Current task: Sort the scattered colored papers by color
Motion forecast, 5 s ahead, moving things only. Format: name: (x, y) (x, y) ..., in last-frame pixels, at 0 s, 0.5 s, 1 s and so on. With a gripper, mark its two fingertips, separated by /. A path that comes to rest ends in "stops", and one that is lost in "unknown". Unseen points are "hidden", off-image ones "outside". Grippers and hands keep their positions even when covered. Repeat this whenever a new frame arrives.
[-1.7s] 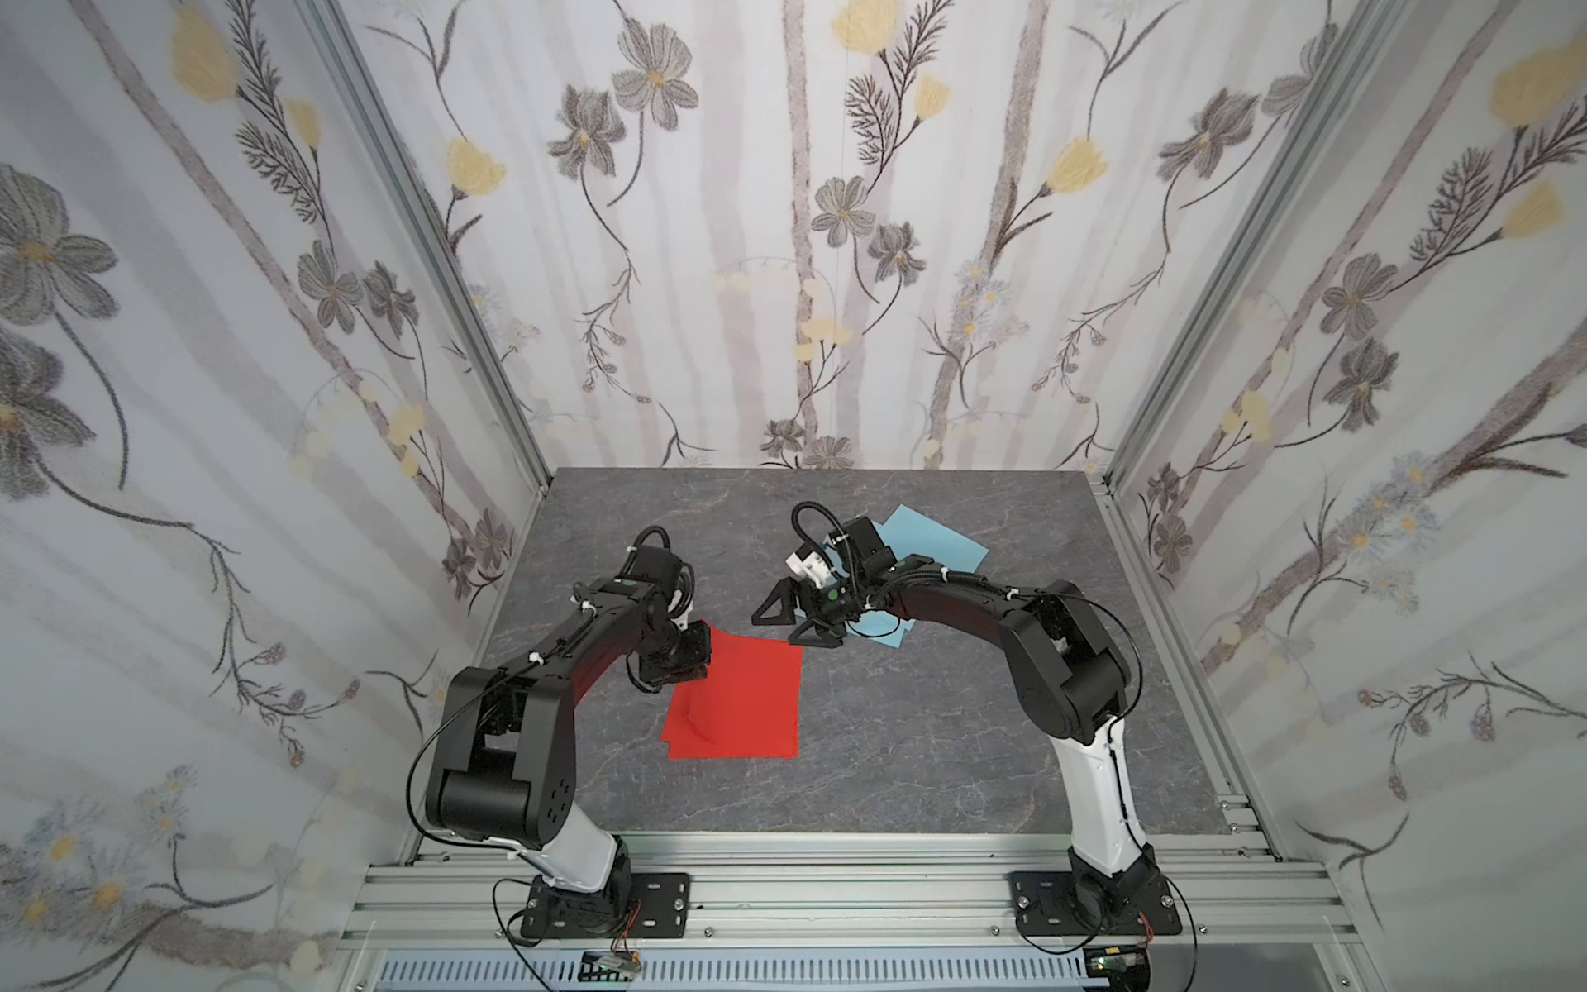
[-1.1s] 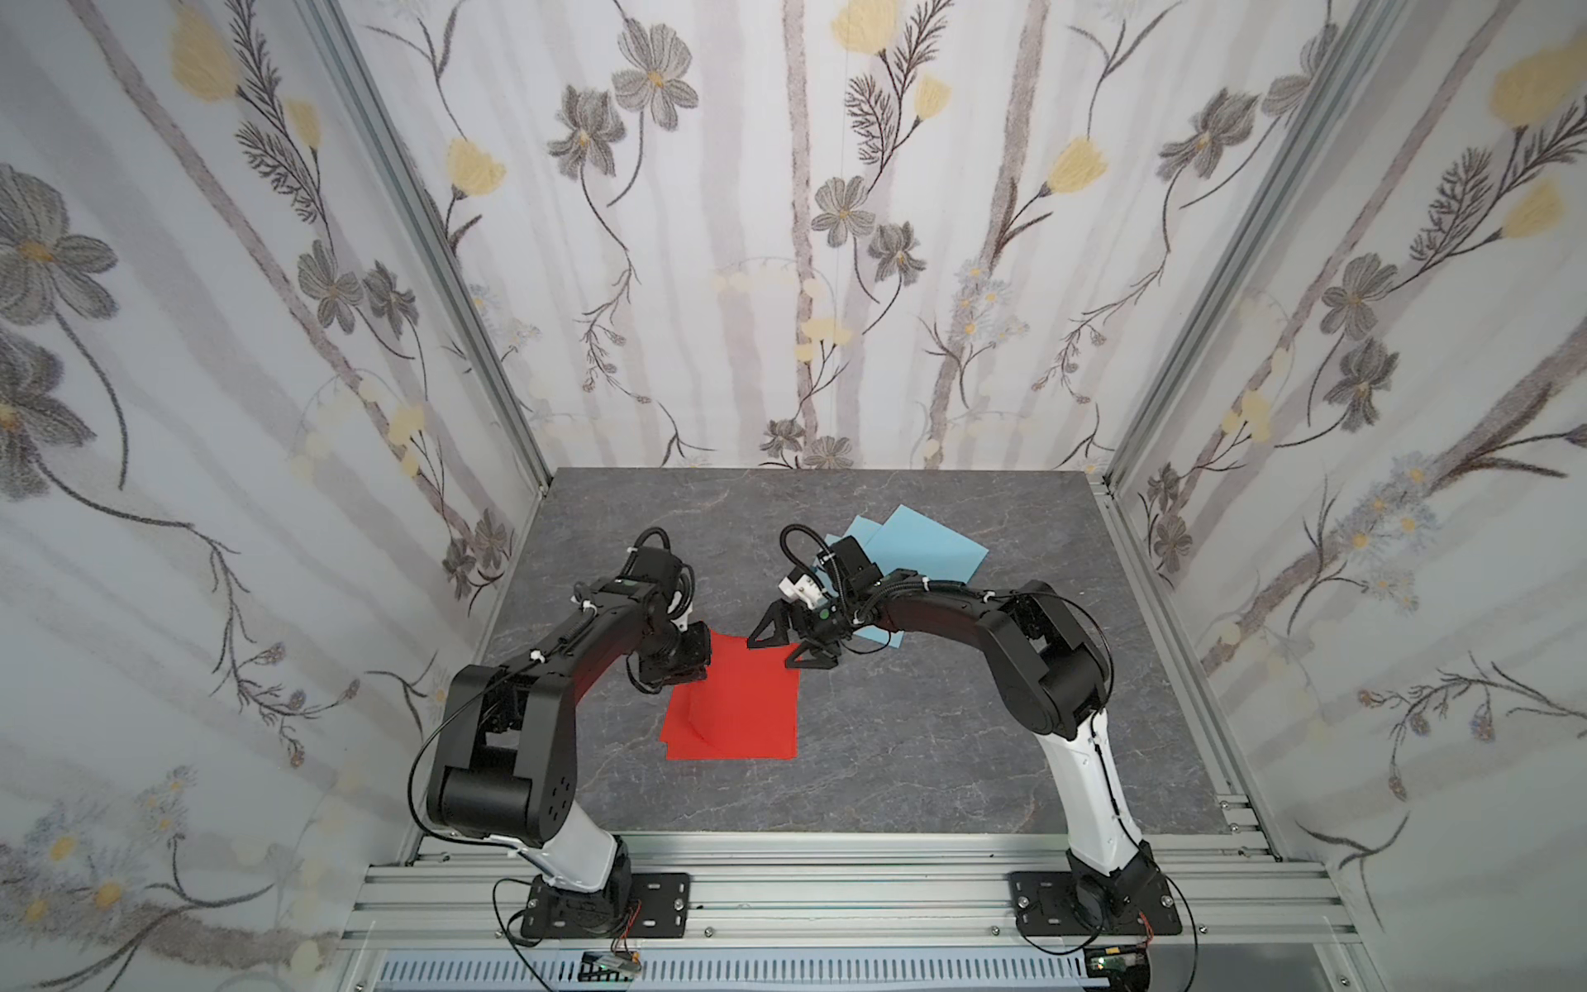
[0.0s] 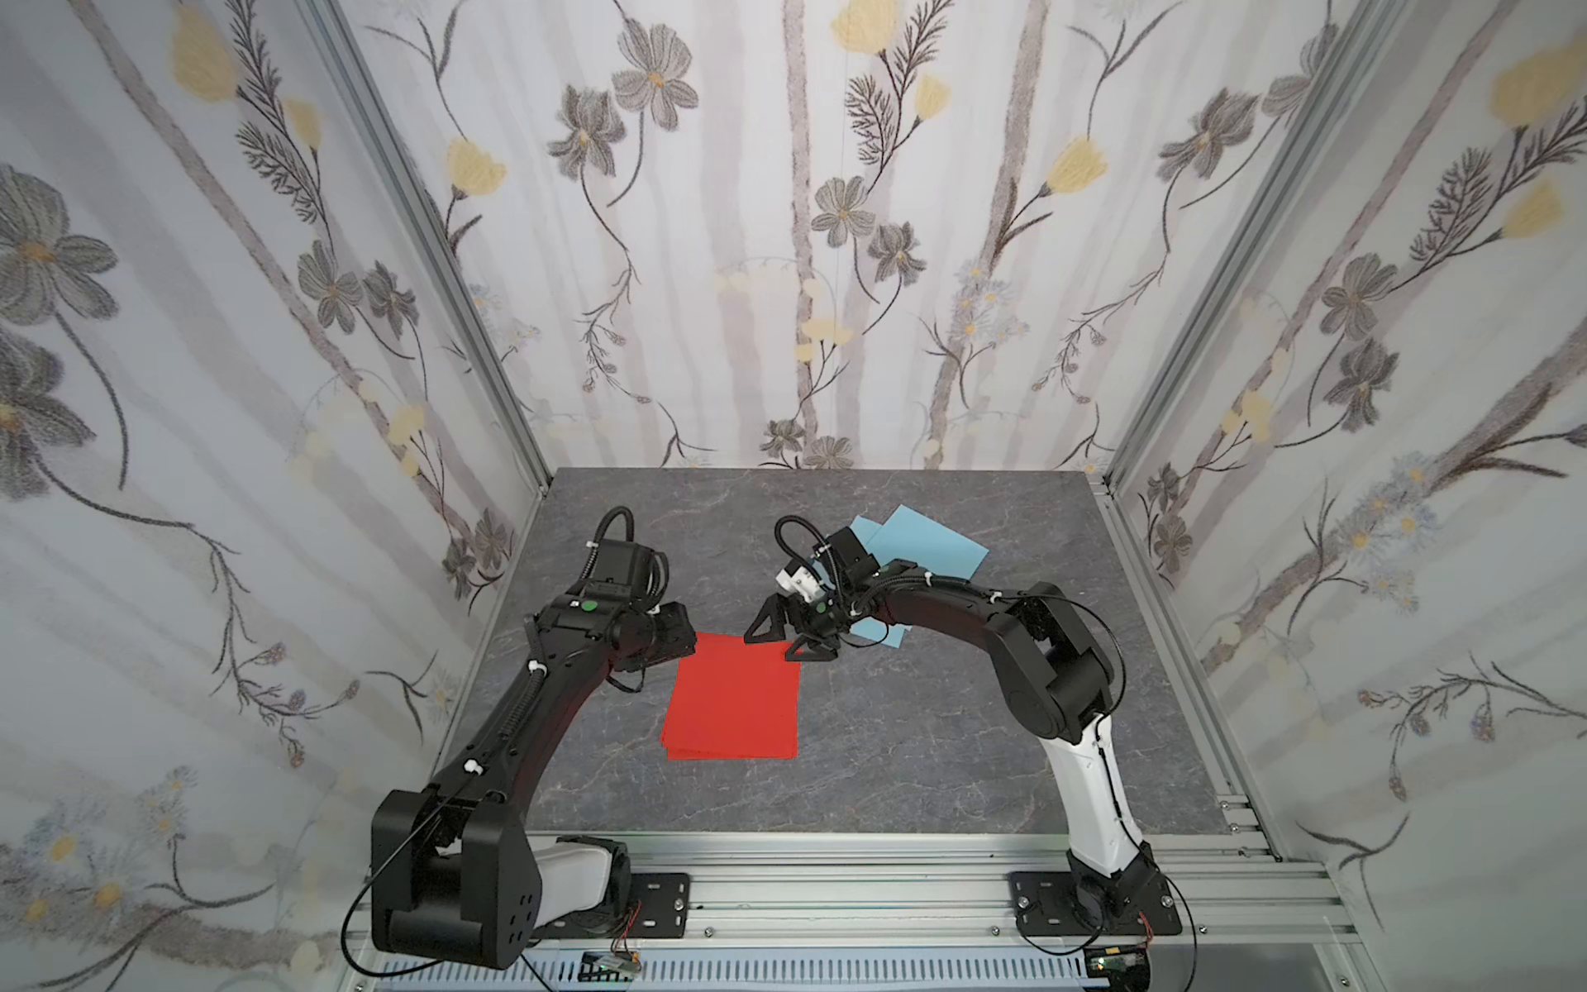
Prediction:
light blue paper sheet: (923, 560) (923, 560) (923, 560) (923, 560) (923, 560) (923, 560) (923, 560) (923, 560) (925, 559) (943, 580) (942, 637)
robot's left gripper: (665, 649)/(697, 639) (753, 594)/(780, 579) (844, 546)/(868, 532) (848, 555)/(874, 541) (847, 564)/(874, 550) (856, 572)/(883, 558) (868, 568)/(892, 551) (883, 546)/(886, 543) (886, 541)/(887, 540) (906, 543)/(908, 542) (916, 599)/(918, 598)
robot's right gripper: (747, 638)/(785, 655) (857, 525)/(902, 536) (906, 522)/(951, 533) (919, 539)/(963, 553) (917, 541)/(961, 555) (918, 541)/(961, 555) (918, 542)/(961, 556) (917, 542)/(961, 556) (919, 534)/(963, 548) (952, 497)/(1001, 510) (952, 532)/(1001, 544)

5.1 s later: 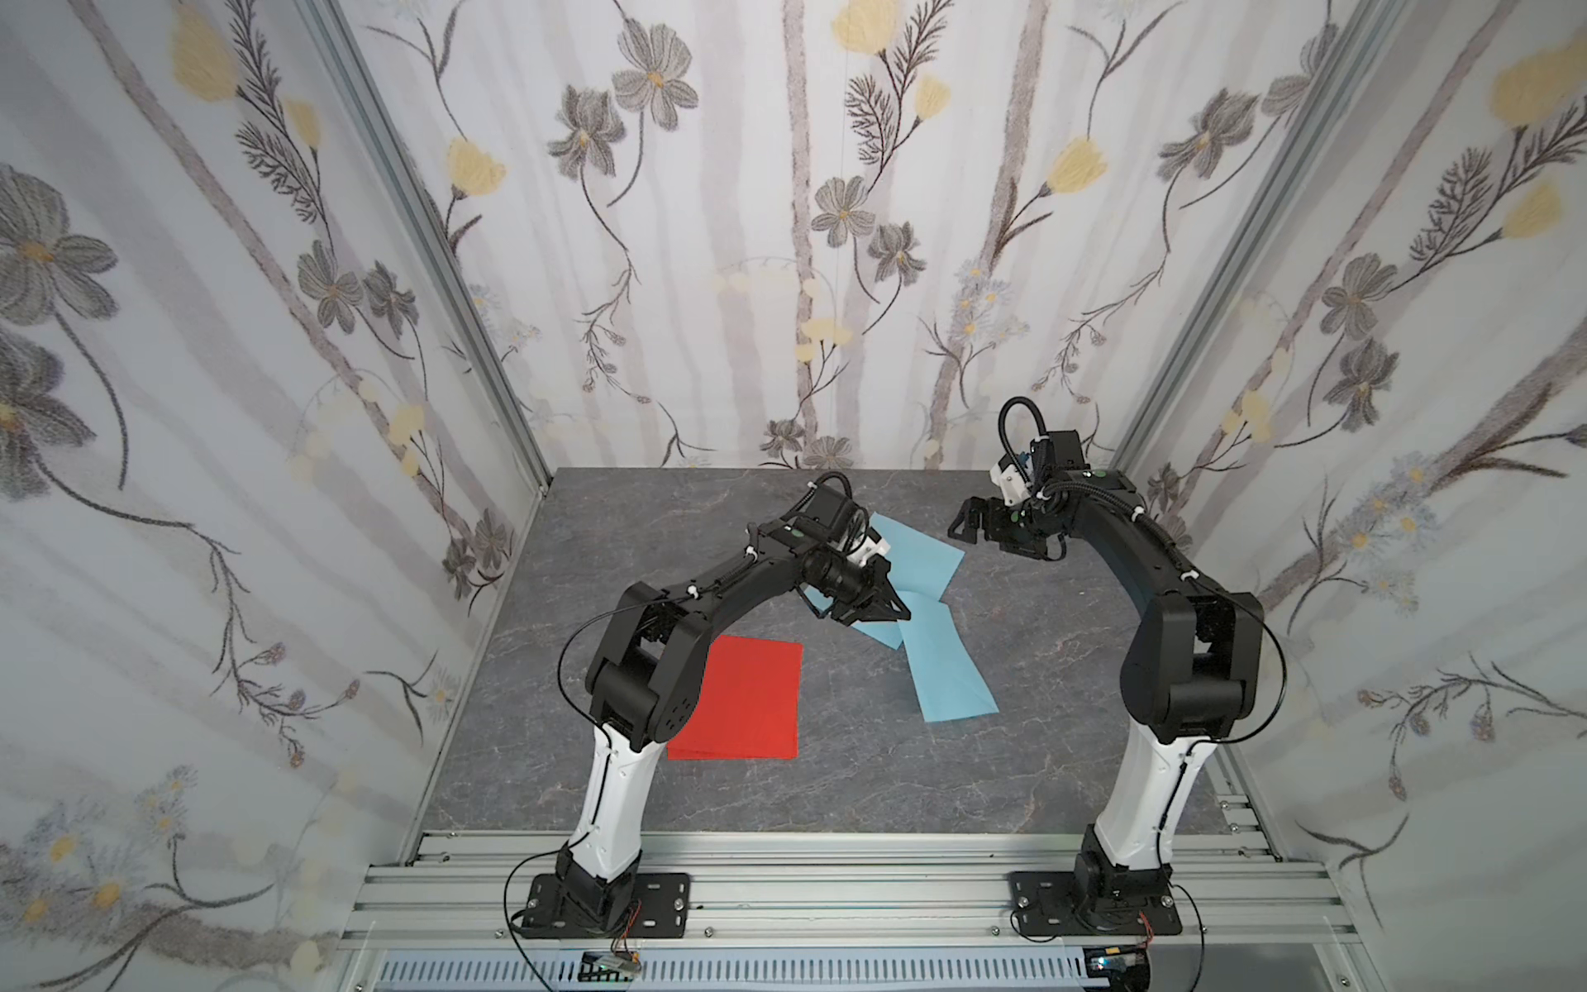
light blue paper sheet: (940, 655) (932, 751) (932, 732) stops
robot's left gripper: (911, 618)/(912, 617) (892, 709)/(894, 709) (886, 690)/(888, 690) (890, 678)/(892, 678) (890, 678)/(892, 678) (864, 657)/(898, 661) (774, 599)/(813, 592) (815, 567)/(840, 552) (822, 555)/(846, 538) (832, 556)/(855, 538) (826, 578)/(853, 562)
robot's right gripper: (951, 533)/(999, 545) (948, 587)/(994, 606) (931, 644)/(972, 672) (909, 673)/(952, 700) (911, 679)/(954, 703) (911, 679)/(954, 703) (916, 672)/(963, 695) (892, 571)/(936, 587) (885, 517)/(923, 533) (886, 531)/(924, 548) (886, 531)/(924, 548)

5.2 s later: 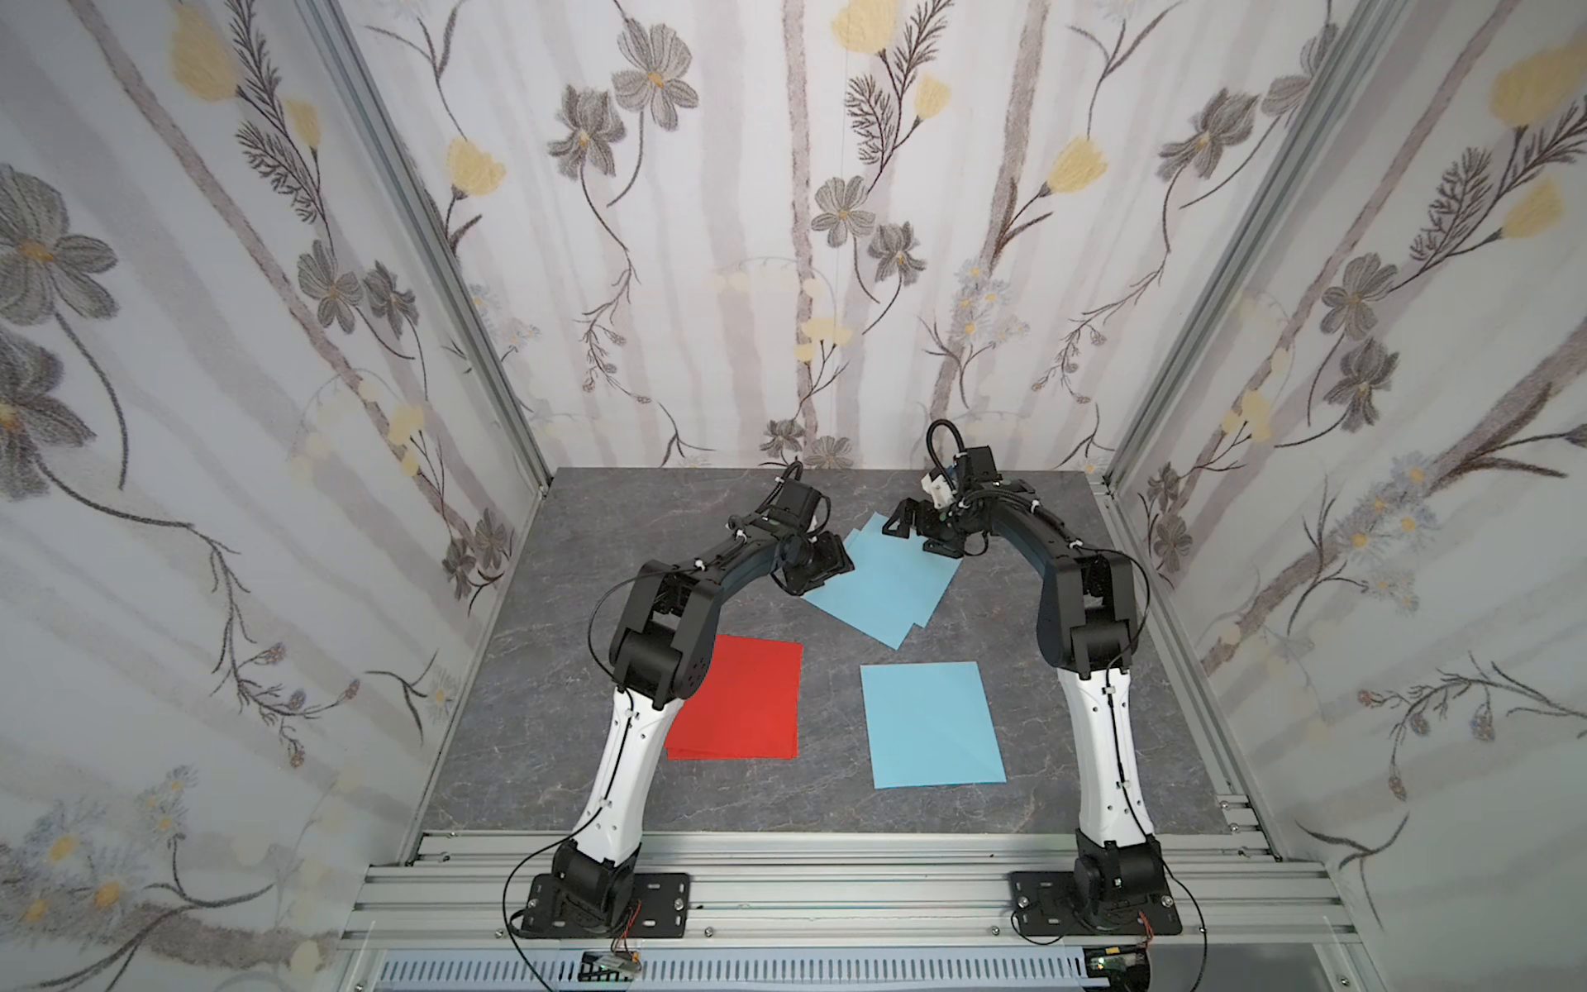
light blue paper sheet: (898, 568) (898, 568) (898, 568) (898, 568) (898, 568) (900, 563) (898, 568) (898, 568) (905, 562) (931, 564) (976, 620)
robot's left gripper: (826, 583)/(854, 568) (839, 577)/(866, 563) (827, 577)/(857, 564) (830, 583)/(861, 572) (841, 578)/(871, 567) (868, 572)/(887, 553) (866, 589)/(880, 563) (870, 555)/(872, 551) (875, 561)/(876, 559) (926, 521)/(926, 520) (942, 591)/(943, 589)
robot's right gripper: (886, 531)/(924, 547) (886, 531)/(924, 548) (886, 531)/(924, 548) (886, 532)/(924, 549) (886, 533)/(925, 549) (887, 534)/(925, 550) (886, 535)/(924, 551) (886, 535)/(923, 551) (897, 510)/(938, 525) (918, 513)/(963, 527) (944, 510)/(992, 522)

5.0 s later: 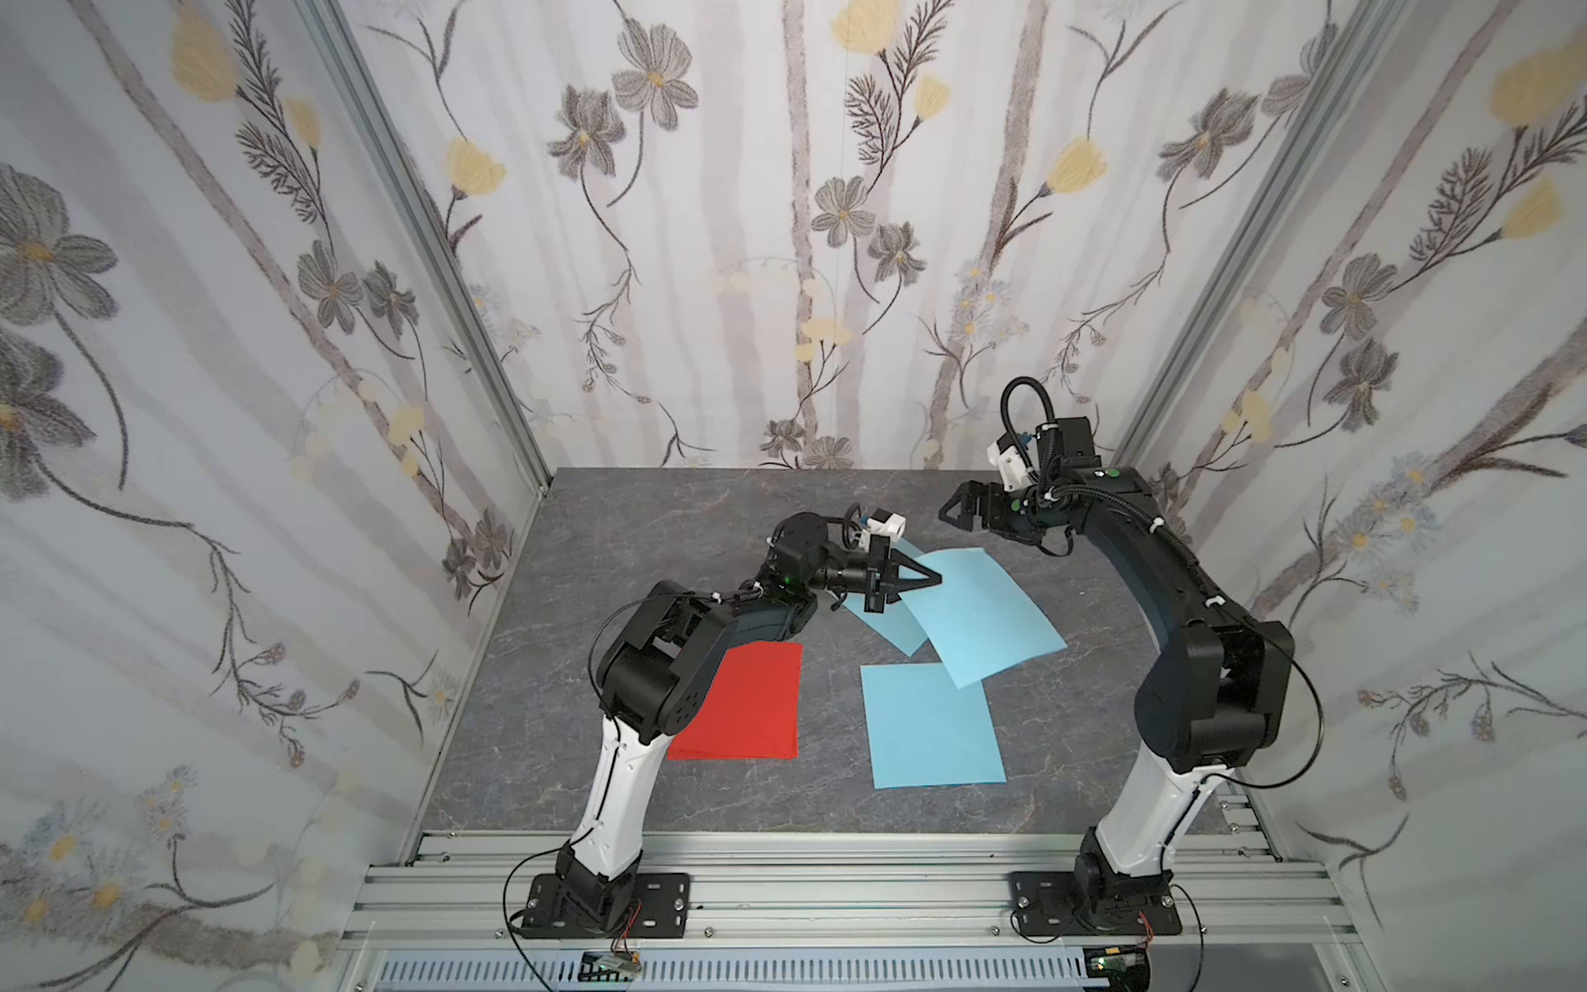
light blue paper sheet: (979, 613) (925, 729) (917, 744) (943, 726) (950, 722) (947, 727) stops
robot's left gripper: (940, 579)/(940, 577) (919, 690)/(921, 689) (905, 708)/(906, 707) (923, 687)/(924, 687) (925, 686)/(926, 685) (922, 690)/(923, 689) (922, 689)/(923, 688) (908, 676)/(921, 673) (823, 641)/(845, 646) (809, 609)/(832, 602) (816, 602)/(837, 591)
robot's right gripper: (941, 514)/(989, 526) (967, 549)/(1015, 565) (969, 604)/(1017, 626) (954, 629)/(1001, 650) (937, 676)/(983, 698) (926, 683)/(971, 705) (922, 687)/(968, 709) (924, 685)/(970, 707) (924, 685)/(971, 707) (917, 608)/(964, 625) (888, 560)/(931, 574)

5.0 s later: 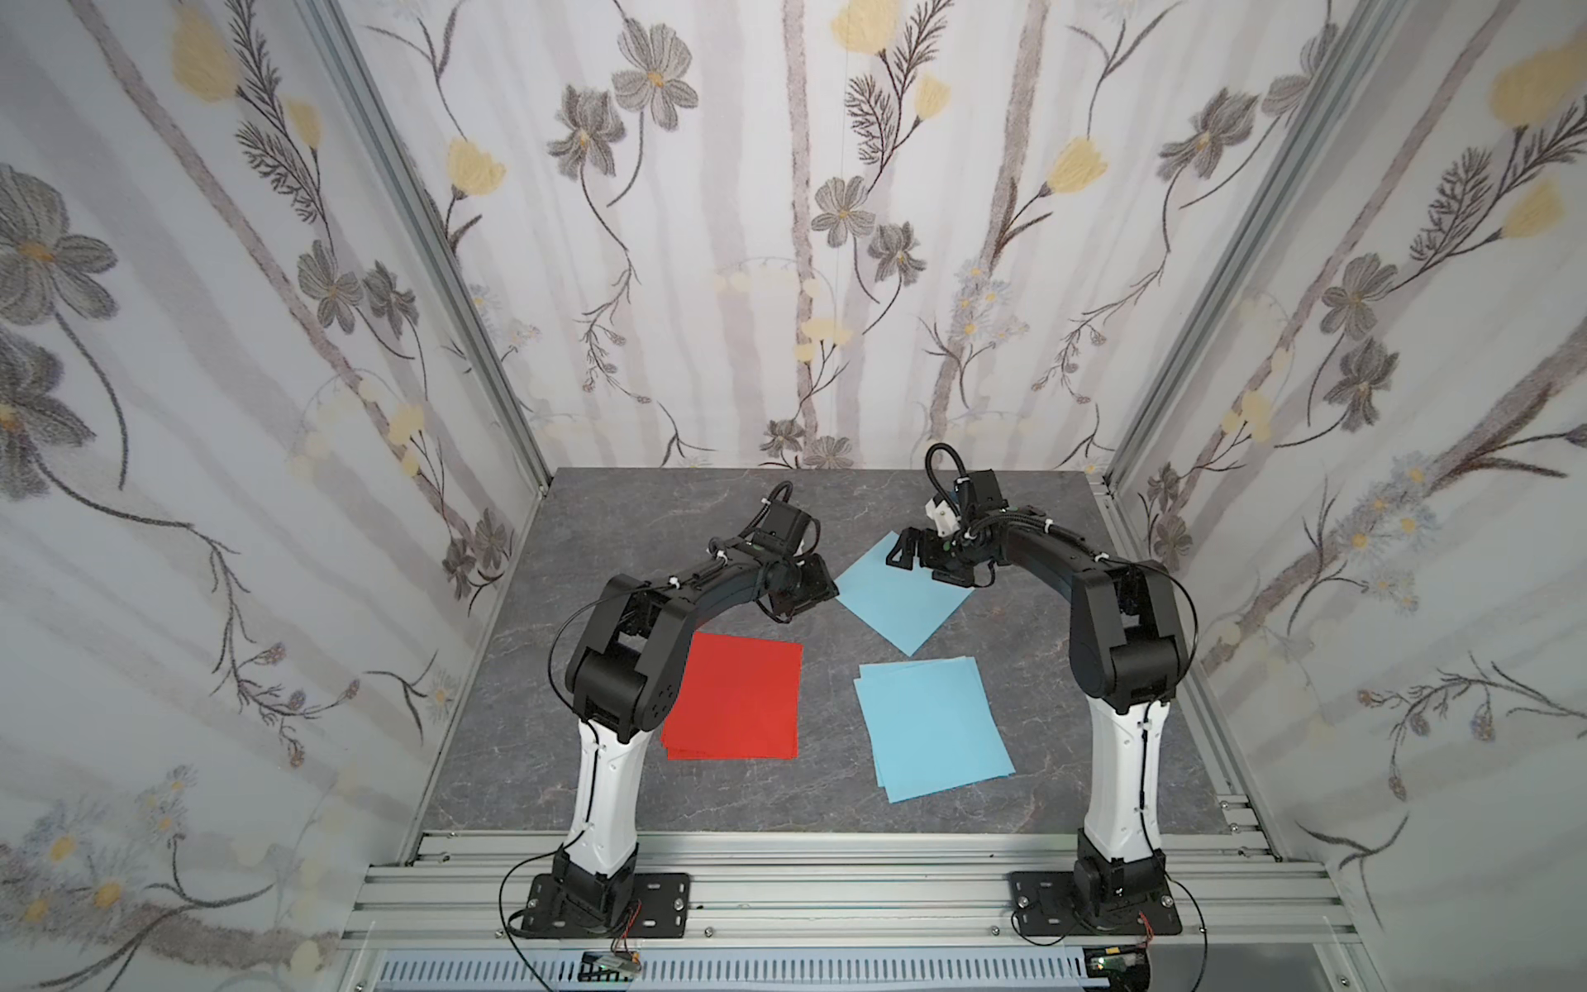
light blue paper sheet: (903, 590) (903, 590) (903, 590) (903, 590) (905, 589) (917, 583) (926, 574) (945, 586) (962, 637) (958, 675) (950, 709)
robot's left gripper: (816, 602)/(837, 591) (815, 605)/(836, 593) (831, 606)/(849, 592) (848, 597)/(858, 580) (864, 596)/(871, 577) (881, 585)/(882, 584) (914, 556)/(915, 555) (954, 564)/(955, 562) (954, 607)/(954, 605) (934, 655)/(935, 653) (927, 677)/(928, 675)
robot's right gripper: (888, 560)/(931, 574) (885, 564)/(927, 579) (885, 565)/(927, 580) (885, 566)/(927, 580) (884, 566)/(926, 580) (886, 562)/(928, 575) (940, 506)/(991, 516) (965, 561)/(1019, 574) (982, 542)/(1038, 555) (978, 562)/(1033, 578) (974, 581)/(1027, 597)

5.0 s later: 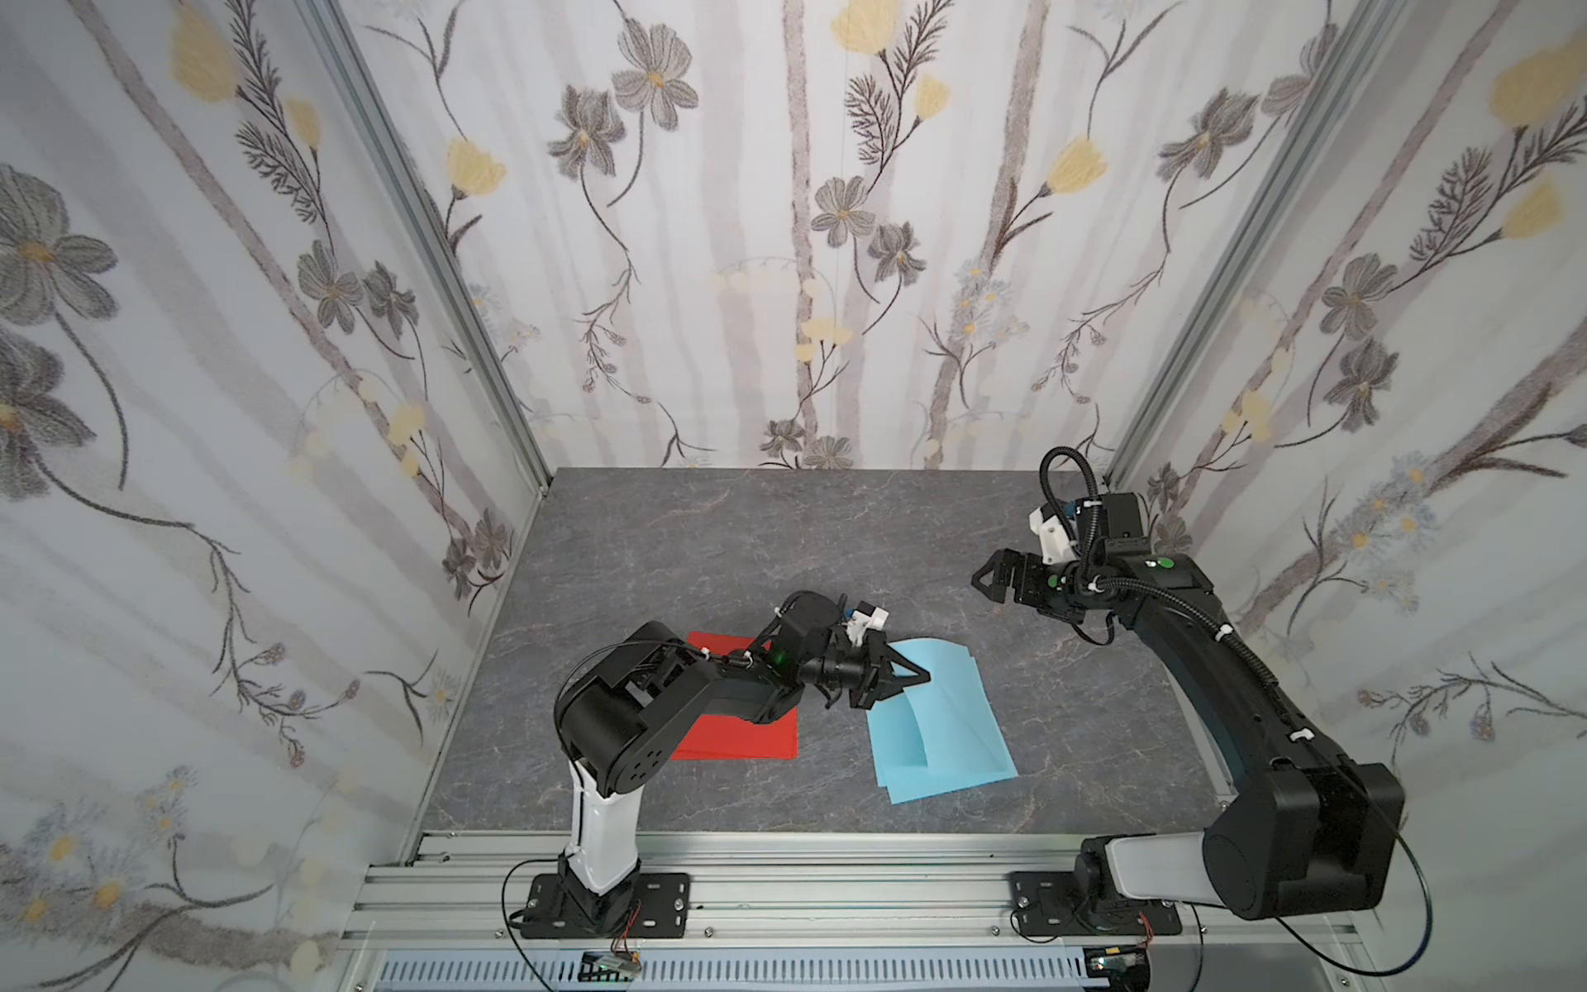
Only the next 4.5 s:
robot's left gripper: (927, 677)/(928, 675) (925, 689)/(926, 688) (926, 692)/(927, 690) (922, 695)/(924, 693) (920, 697)/(921, 695) (907, 703)/(909, 702) (903, 697)/(906, 696) (905, 694)/(906, 694) (869, 694)/(909, 683) (746, 617)/(811, 623)
robot's right gripper: (974, 581)/(1027, 597) (958, 601)/(1008, 620) (925, 652)/(969, 680) stops

